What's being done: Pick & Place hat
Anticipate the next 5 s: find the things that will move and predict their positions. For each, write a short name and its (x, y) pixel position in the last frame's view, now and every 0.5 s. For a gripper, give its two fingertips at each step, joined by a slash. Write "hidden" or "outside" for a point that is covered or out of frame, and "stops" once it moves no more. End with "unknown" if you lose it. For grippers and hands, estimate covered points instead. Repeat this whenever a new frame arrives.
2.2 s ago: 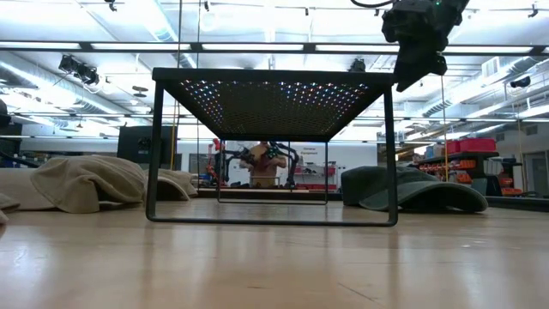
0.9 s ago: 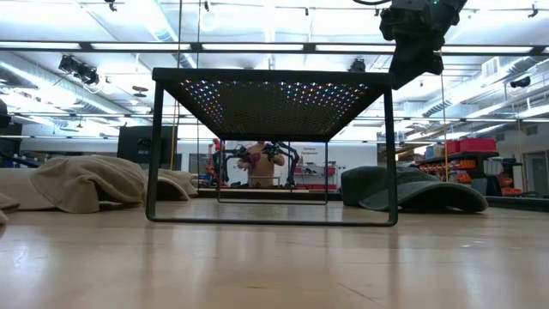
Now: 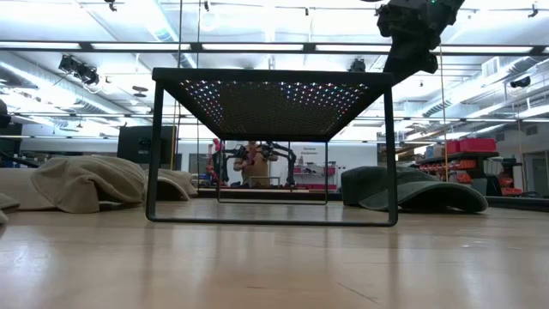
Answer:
robot's right gripper: (385, 76)/(390, 85) (386, 76)/(390, 84) (385, 79)/(391, 86) (400, 96)/(410, 101) (401, 121)/(411, 122) (392, 137)/(409, 140) (385, 154)/(406, 159) (386, 164)/(402, 169) (394, 170)/(402, 172) (397, 171)/(400, 172) (397, 160)/(397, 160)

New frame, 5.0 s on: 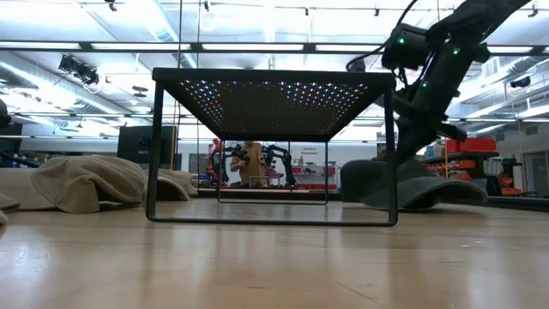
dark green cap: (412, 184) (400, 142) (388, 101) (361, 59) (331, 35) (313, 33) (301, 38) (293, 43) (286, 46) (280, 50) (276, 54)
robot's right gripper: (397, 160)/(397, 160) (393, 120)/(393, 120) (383, 82)/(383, 82) (367, 39)/(367, 39) (340, 11)/(340, 11) (319, 5)/(319, 5) (307, 14)/(307, 14) (303, 17)/(303, 17) (295, 26)/(295, 26) (292, 36)/(292, 36) (290, 48)/(290, 48)

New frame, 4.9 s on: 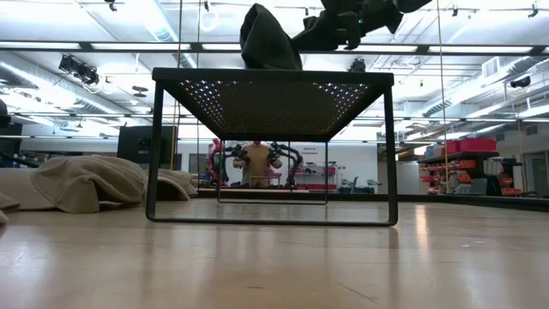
dark green cap: (276, 53) (274, 58) (260, 70) stops
robot's right gripper: (289, 45)/(289, 45) (288, 55)/(288, 55) (289, 56)/(287, 56) (288, 55)/(286, 55) (300, 22)/(299, 24) (314, 12)/(313, 15) (338, 31)/(335, 34) (357, 48)/(351, 52) (363, 46)/(356, 50) (365, 42)/(358, 47) (372, 60)/(367, 63)

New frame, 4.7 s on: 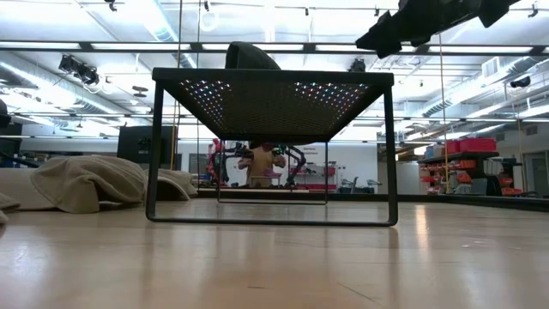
robot's right gripper: (366, 40)/(359, 46) (380, 63)/(375, 66) (397, 68)/(396, 69) (411, 68)/(411, 68) (422, 72)/(422, 72) (431, 77)/(431, 78) (439, 77)/(439, 77) (444, 65)/(444, 65) stops

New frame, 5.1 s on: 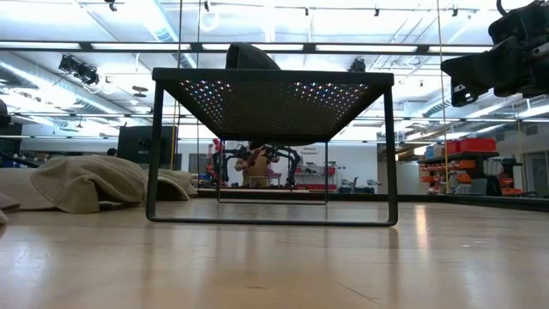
robot's left gripper: outside outside outside outside outside outside outside outside (193, 13)/(195, 13) (188, 33)/(190, 34) (184, 50)/(186, 51)

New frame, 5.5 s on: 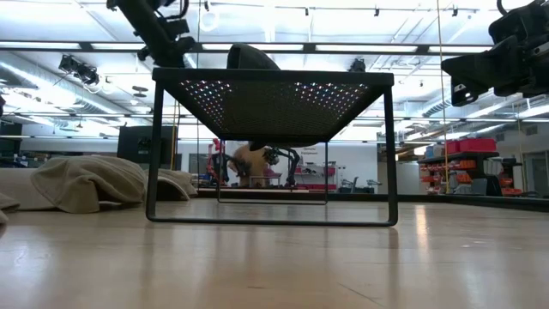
robot's left gripper: (186, 80)/(188, 80) (167, 105)/(170, 105) (162, 120)/(165, 119) (152, 133)/(158, 133) (138, 144)/(159, 145) (151, 148)/(171, 146) (167, 145)/(184, 139) (170, 157)/(185, 152) (167, 166)/(181, 161) (166, 167)/(181, 162) (146, 167)/(163, 166)

